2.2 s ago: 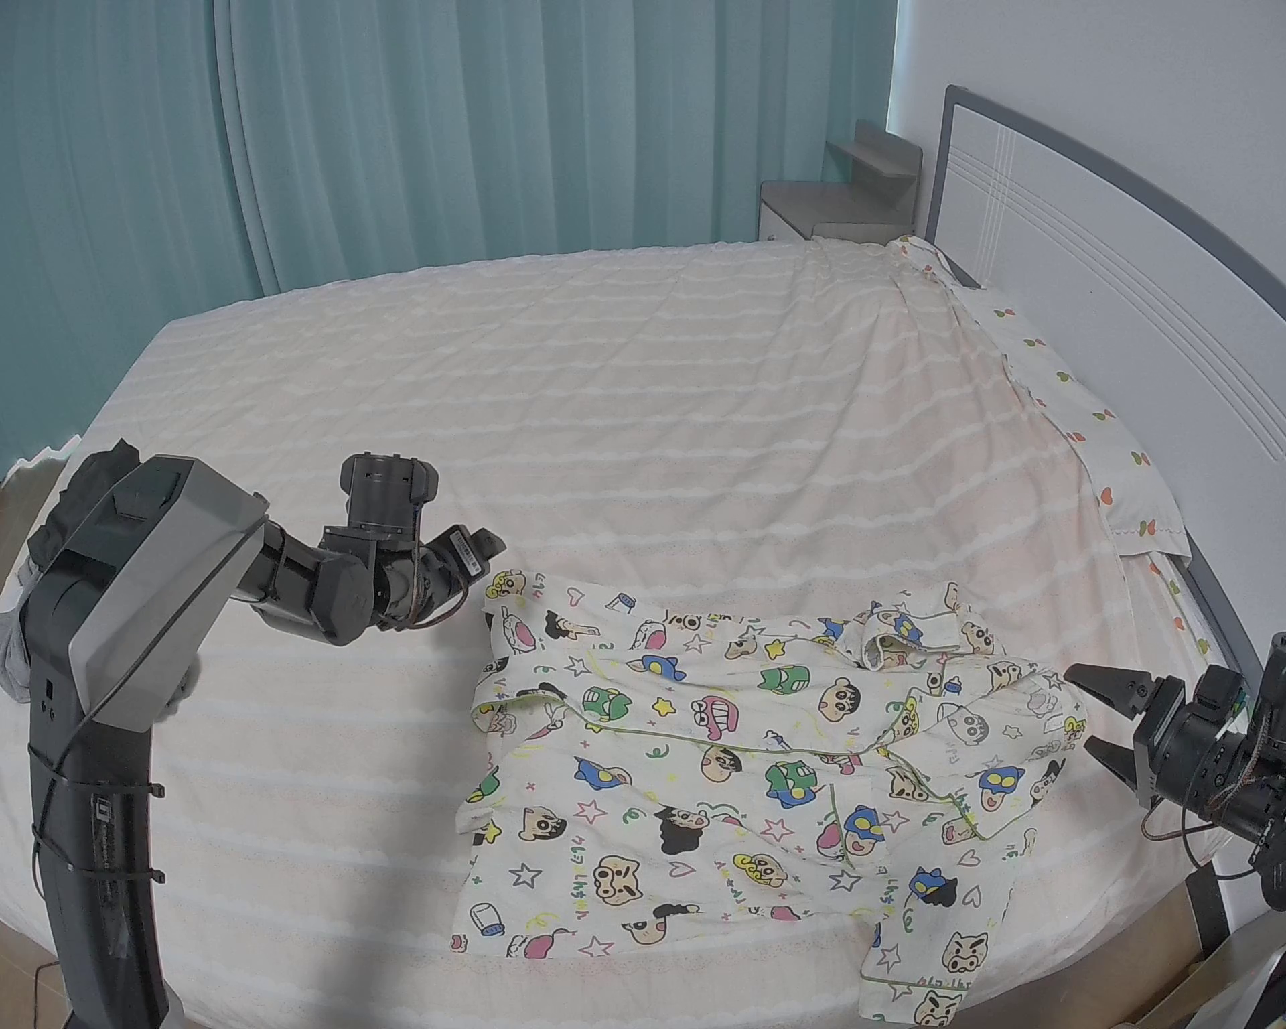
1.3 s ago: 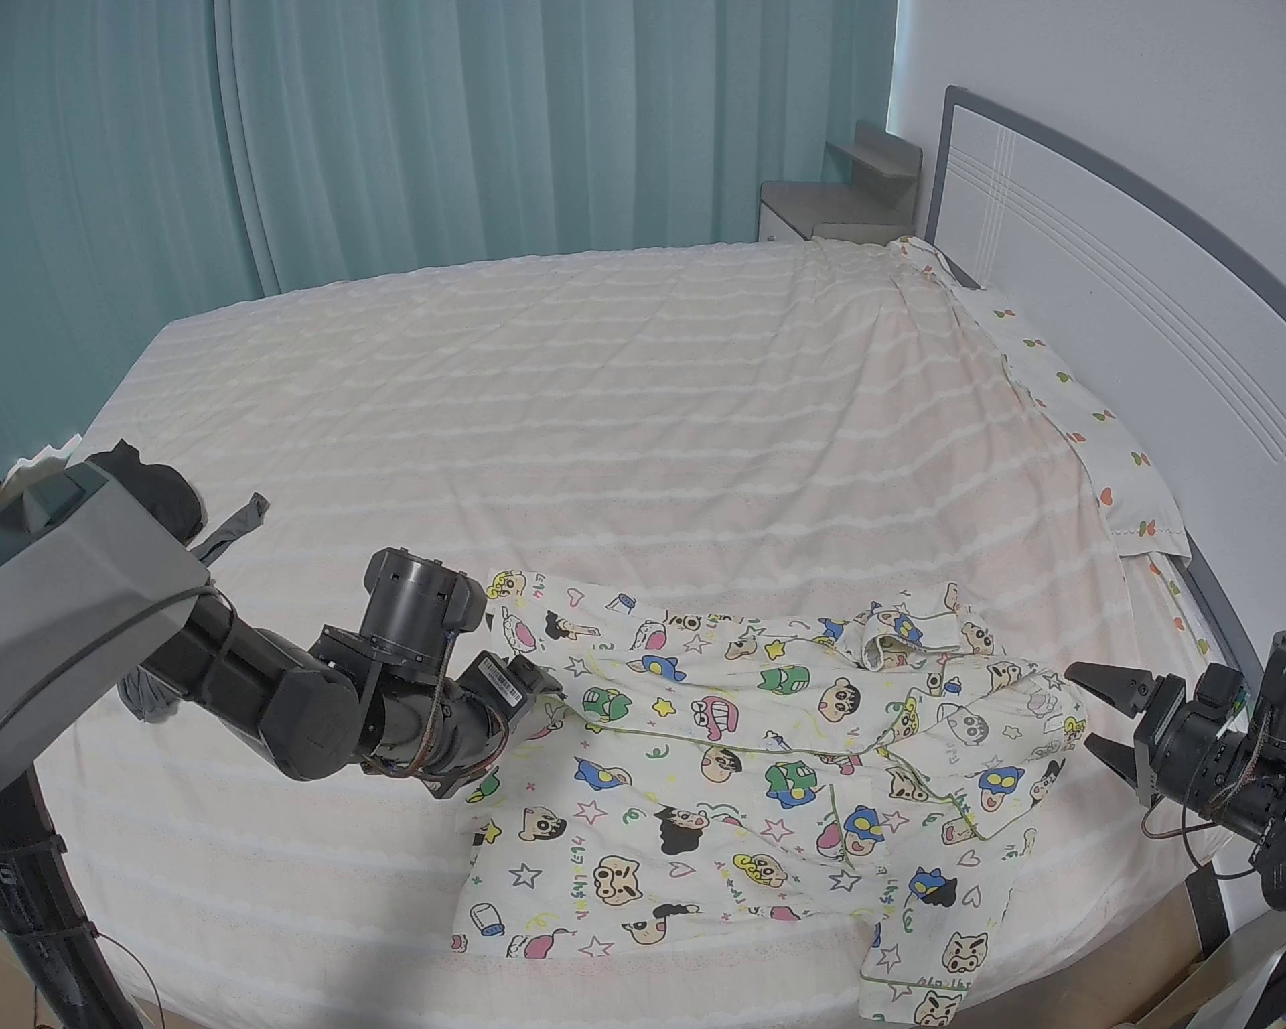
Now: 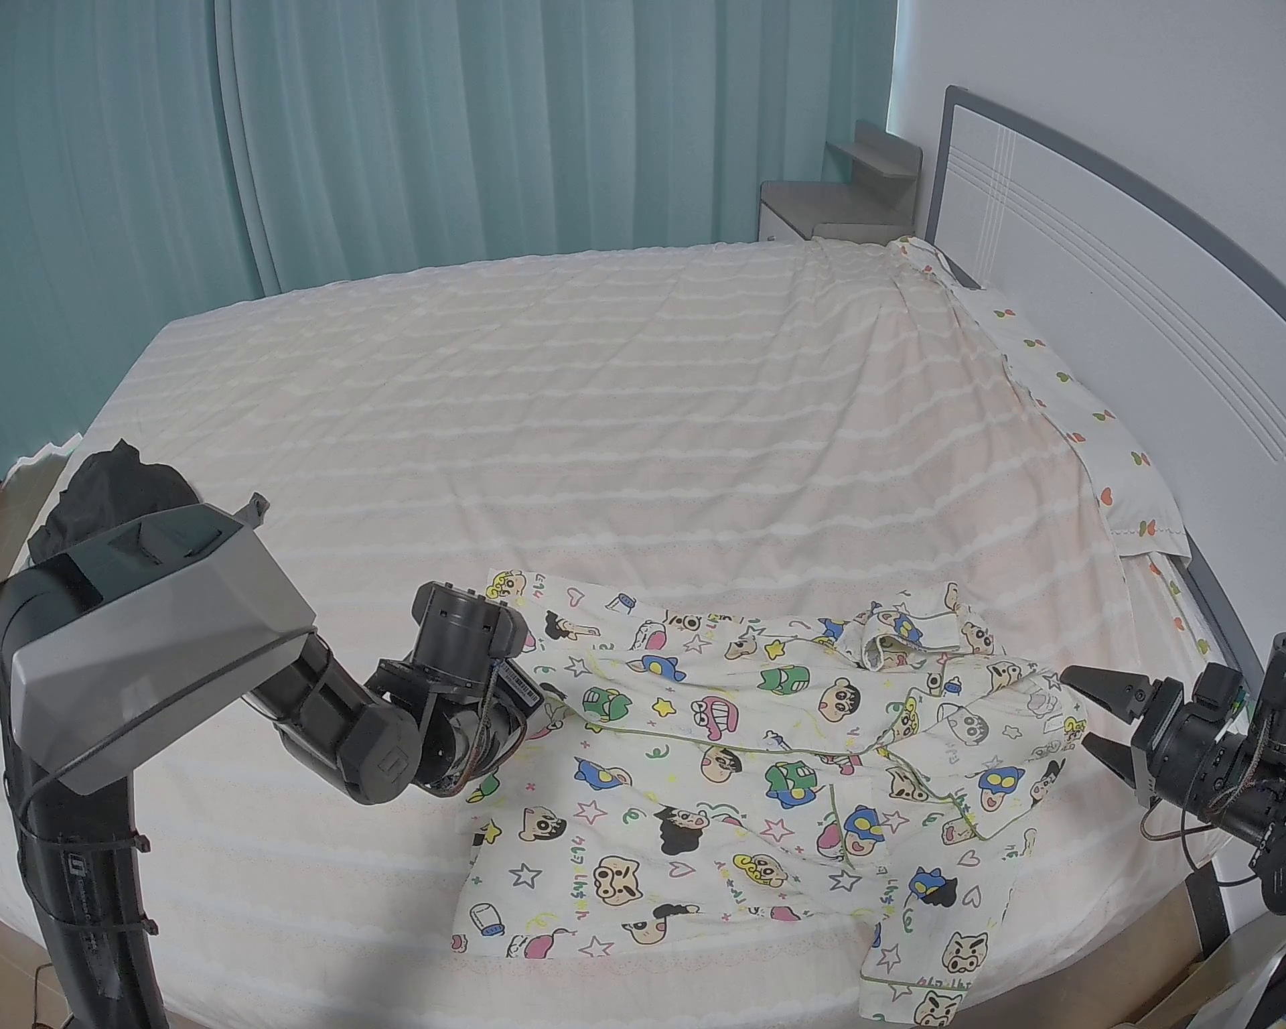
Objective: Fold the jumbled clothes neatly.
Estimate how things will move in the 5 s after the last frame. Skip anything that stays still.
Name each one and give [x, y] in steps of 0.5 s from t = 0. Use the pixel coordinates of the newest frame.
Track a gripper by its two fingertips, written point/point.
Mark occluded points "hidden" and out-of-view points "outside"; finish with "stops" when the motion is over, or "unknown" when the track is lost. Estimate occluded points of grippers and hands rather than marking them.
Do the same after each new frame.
robot's left gripper: [506, 709]/[510, 704] [487, 713]/[549, 641] [500, 695]/[507, 689] [487, 699]/[491, 697] [482, 739]/[485, 737] [433, 752]/[517, 711] [429, 851]/[499, 794] [439, 838]/[494, 767] [468, 806]/[471, 803] [443, 761]/[446, 759] [431, 740]/[435, 739]

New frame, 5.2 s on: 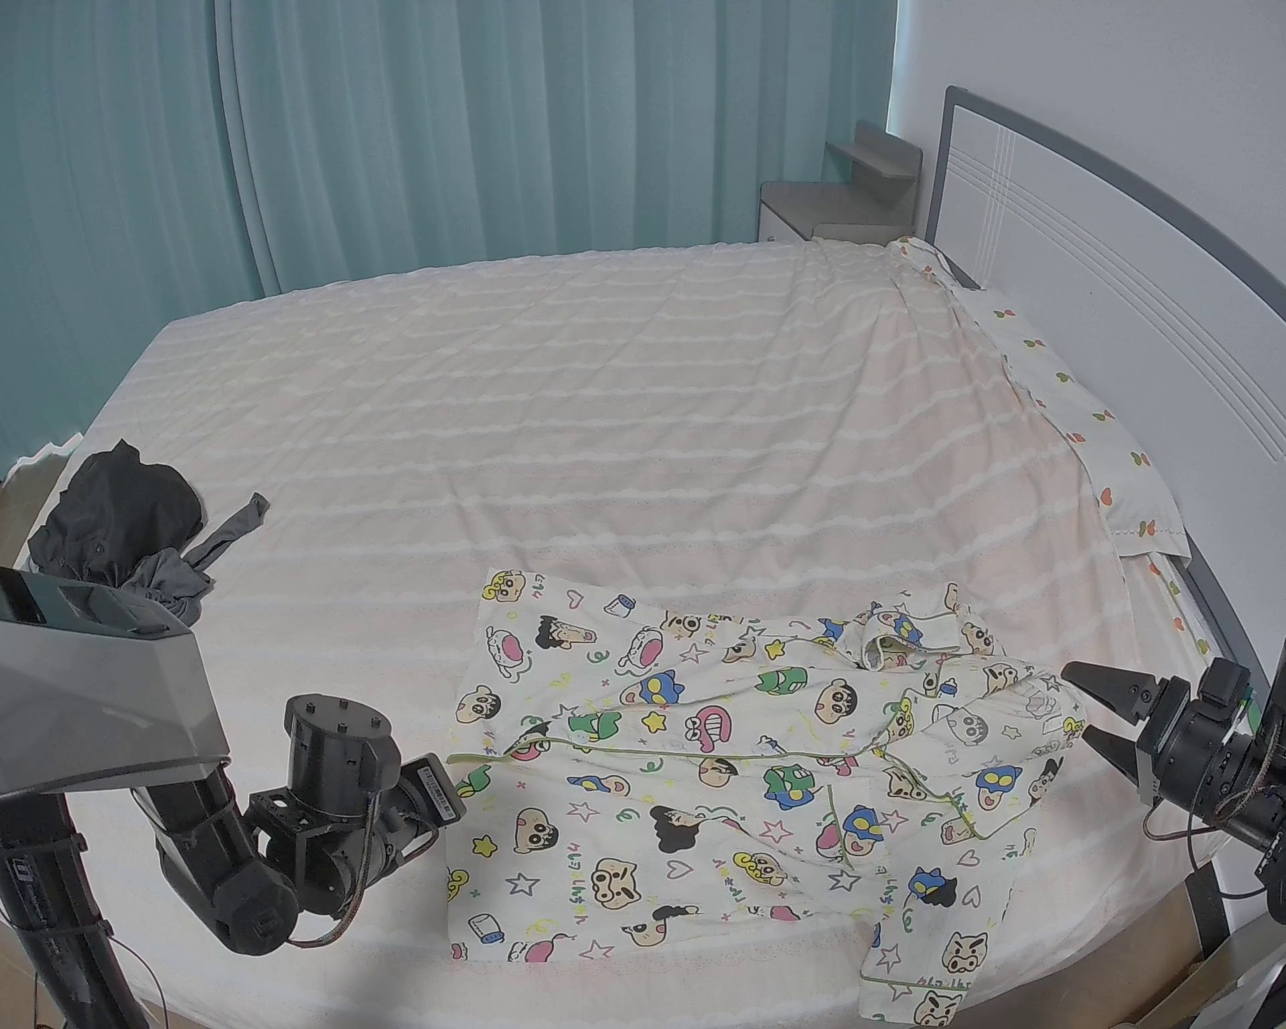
white cartoon-print pajama shirt: [758, 780] [758, 772] [753, 705] [753, 685] [753, 685] [753, 685] [753, 685] [753, 683] [749, 683] stops
robot's left gripper: [427, 769]/[431, 768] [432, 820]/[435, 818] [460, 877]/[463, 875] [476, 863]/[480, 860] [445, 864]/[509, 801] [462, 844]/[528, 785] [488, 814]/[499, 805] [475, 812]/[478, 810] [461, 808]/[464, 806] stops
robot's right gripper: [1071, 661]/[1089, 721] [1027, 778]/[1070, 814] [999, 850]/[1053, 871] [979, 856]/[1035, 871] [981, 854]/[1036, 869] [985, 847]/[1039, 860] [987, 844]/[1041, 858] [959, 848]/[1016, 862] [912, 869]/[974, 878] [876, 867]/[942, 872] [930, 870]/[933, 870]

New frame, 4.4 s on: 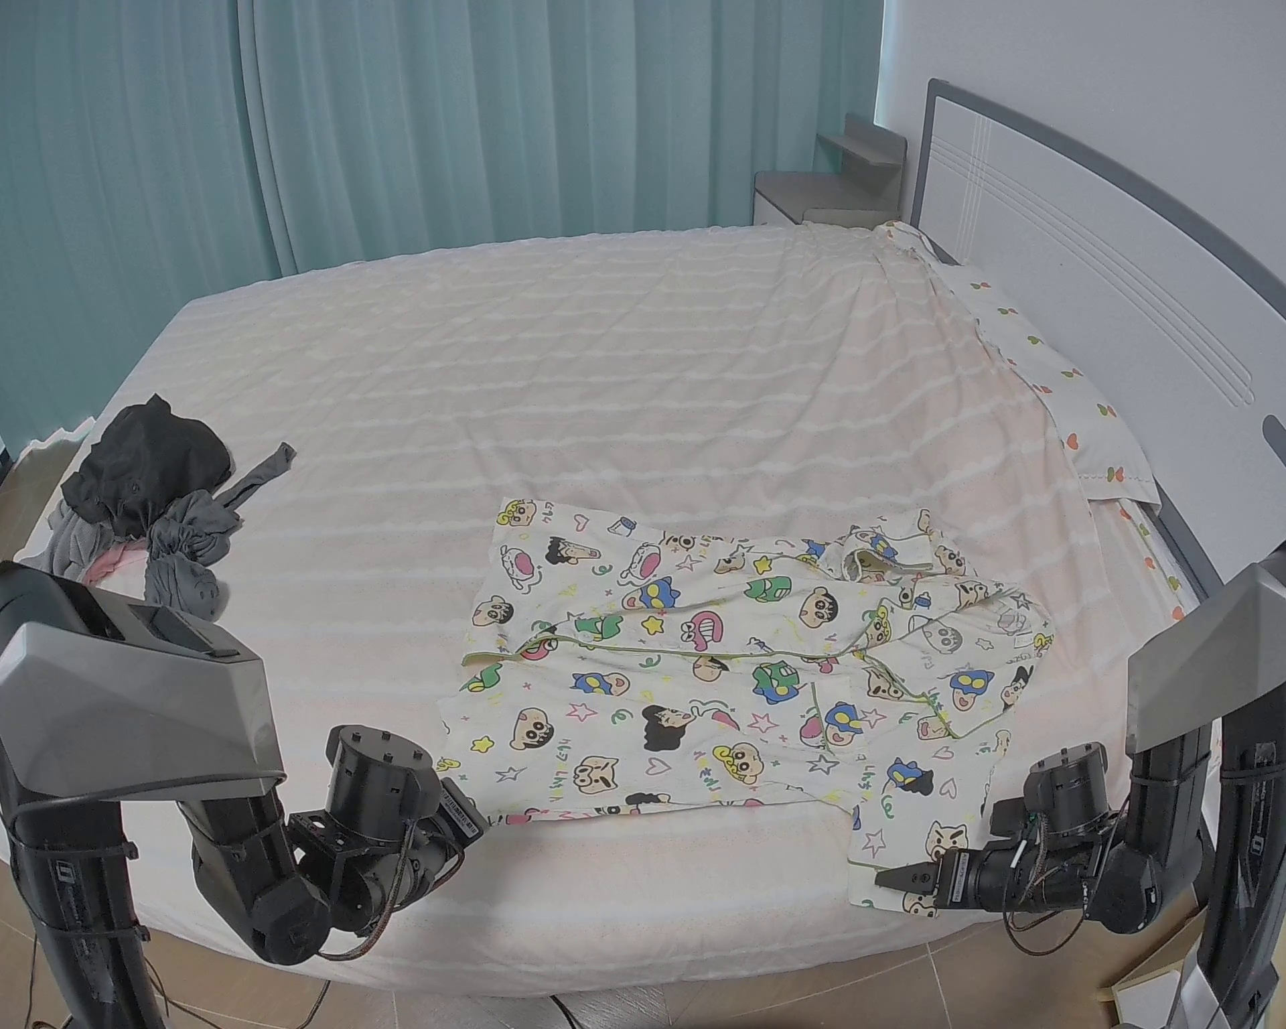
white cartoon-print pajama shirt: [748, 683] [744, 690] [740, 696] [735, 711] [729, 728] [729, 730] [729, 730] [729, 752] [731, 777] [732, 803] [733, 828]
robot's left gripper: [457, 810]/[460, 808] [455, 813]/[458, 811] [433, 828]/[437, 826] [421, 867]/[424, 865] [433, 905]/[436, 904] [403, 919]/[475, 878] [394, 859]/[470, 810] [399, 826]/[475, 775] [404, 825]/[479, 773] [402, 828]/[478, 778] [391, 826]/[465, 774]
robot's right gripper: [880, 870]/[947, 875] [920, 871]/[926, 872] [963, 871]/[966, 871] [976, 884]/[979, 885] [975, 907]/[978, 907] [952, 904]/[1005, 912] [974, 856]/[1035, 872] [990, 819]/[1047, 834] [992, 766]/[1041, 803] [979, 662]/[1013, 731] [915, 592]/[951, 668]

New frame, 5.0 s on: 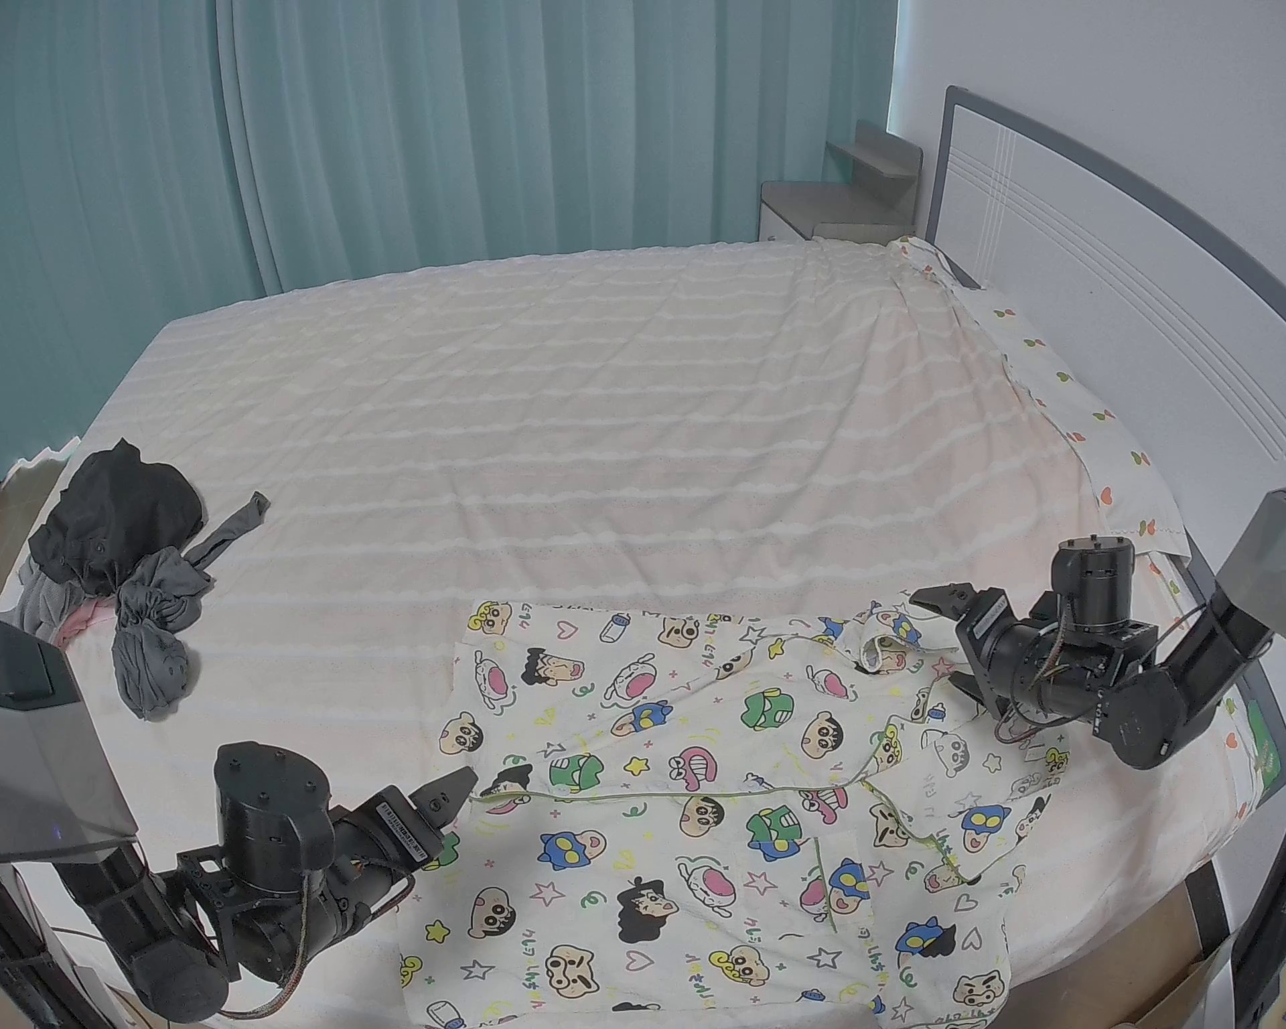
white cartoon-print pajama shirt: [733, 828] [735, 822] [736, 817] [737, 808] [736, 789] [734, 769] [733, 751] [732, 739] [732, 726] [731, 708] [730, 685]
robot's left gripper: [391, 826]/[465, 774] [388, 832]/[462, 781] [384, 835]/[458, 783] [380, 836]/[454, 784] [382, 837]/[455, 784] [393, 845]/[464, 790] [402, 805]/[477, 753] [387, 879]/[474, 841] [375, 941]/[463, 911] [404, 940]/[485, 895] [433, 896]/[505, 839]
robot's right gripper: [915, 592]/[951, 668] [878, 597]/[919, 669] [868, 547]/[906, 617] [888, 402]/[921, 469] [908, 487]/[947, 552] [974, 620]/[1021, 680] [1041, 700]/[1078, 758] [1024, 803]/[1073, 834] [1009, 852]/[1061, 876] [1007, 864]/[1060, 885] [1005, 865]/[1059, 886]

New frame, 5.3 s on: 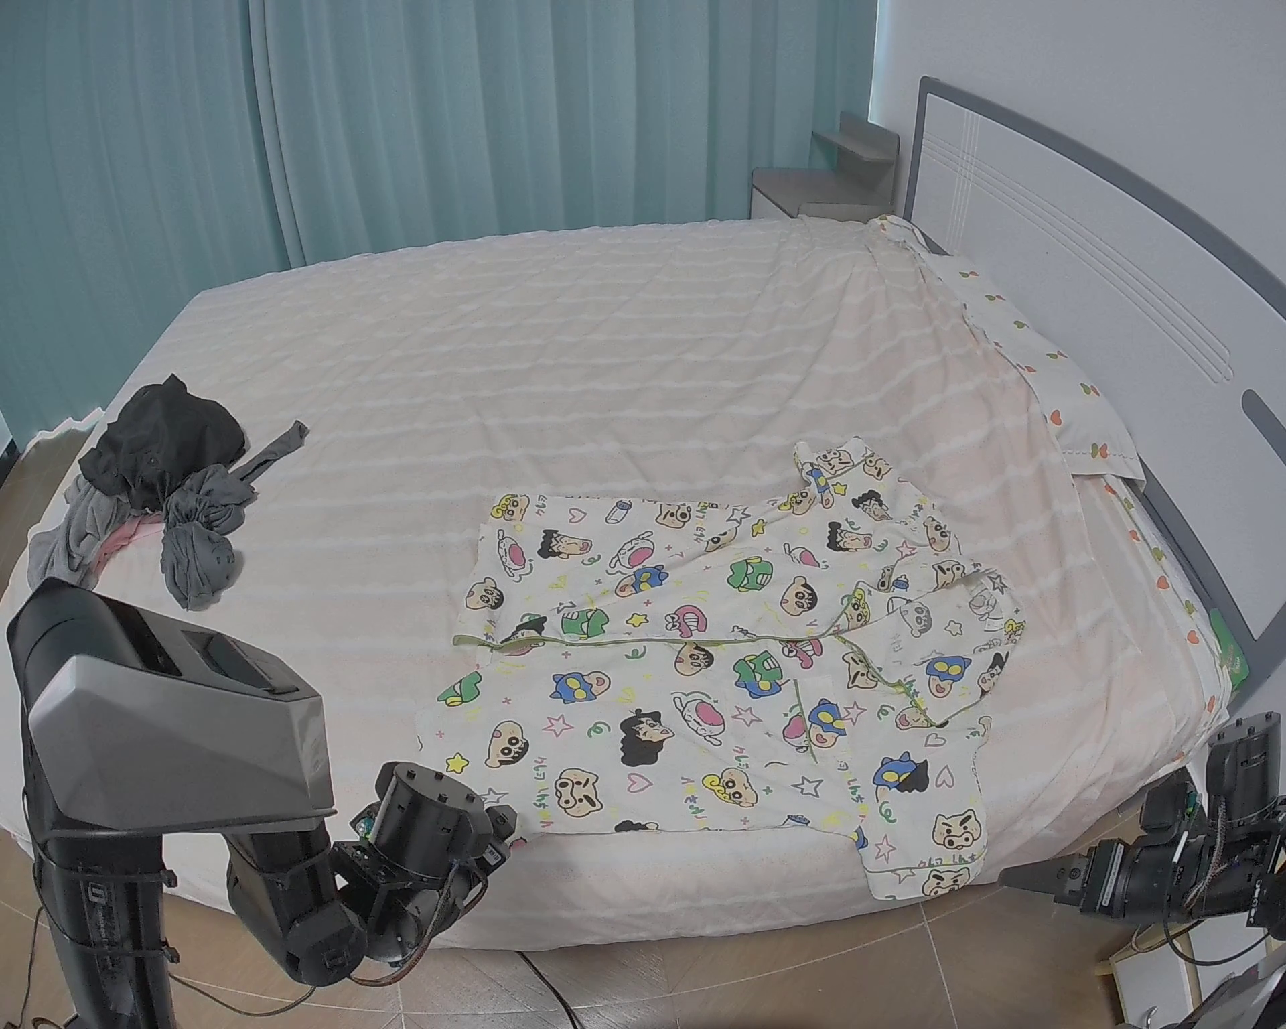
white cartoon-print pajama shirt: [729, 671] [729, 671] [729, 672] [726, 673] [723, 672] [719, 673] [719, 676] [719, 690] [719, 705] [718, 716] [719, 723]
robot's left gripper: [439, 871]/[507, 811] [448, 846]/[512, 785] [475, 826]/[480, 822] [456, 813]/[459, 810] [448, 814]/[451, 811] [442, 820]/[445, 817] [445, 824]/[448, 821] [444, 840]/[447, 838] [441, 874]/[445, 872] [450, 914]/[454, 912] [438, 906]/[441, 903]
robot's right gripper: [1003, 868]/[1056, 886] [1000, 871]/[1054, 889] [989, 866]/[1046, 880] [970, 840]/[1031, 840] [935, 840]/[997, 828] [911, 836]/[973, 822] [921, 842]/[932, 838] [934, 876]/[936, 876] [946, 903]/[948, 902] [959, 928]/[960, 927] [965, 914]/[967, 912]

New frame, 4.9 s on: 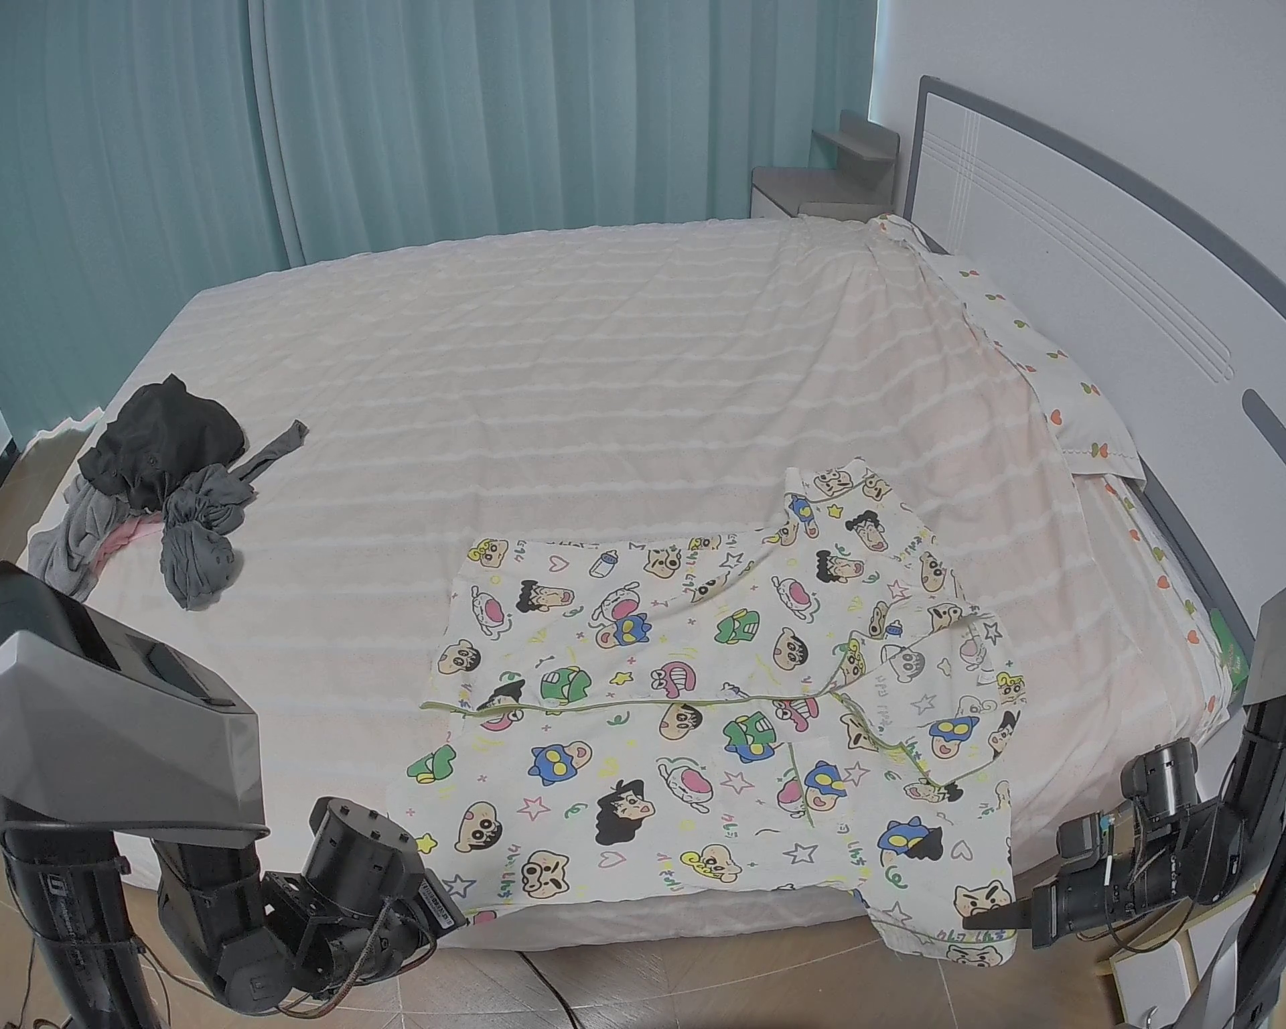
white cartoon-print pajama shirt: [717, 726] [726, 712] [739, 684] [743, 664] [741, 658] stops
robot's left gripper: [437, 910]/[440, 908] [461, 844]/[464, 841] [452, 755]/[456, 752] [456, 704]/[459, 701] [470, 685]/[473, 682] [462, 685]/[486, 661] [405, 682]/[464, 617] [359, 714]/[410, 639] [366, 786]/[402, 704] [379, 793]/[404, 716] [377, 830]/[404, 766]
robot's right gripper: [965, 920]/[967, 919] [977, 858]/[979, 857] [985, 780]/[987, 780] [984, 711]/[986, 712] [982, 670]/[984, 671] [978, 659]/[980, 660] [981, 650]/[982, 650] [963, 630]/[997, 651] [1010, 655]/[1045, 690] [965, 650]/[991, 717] [921, 671]/[951, 738]

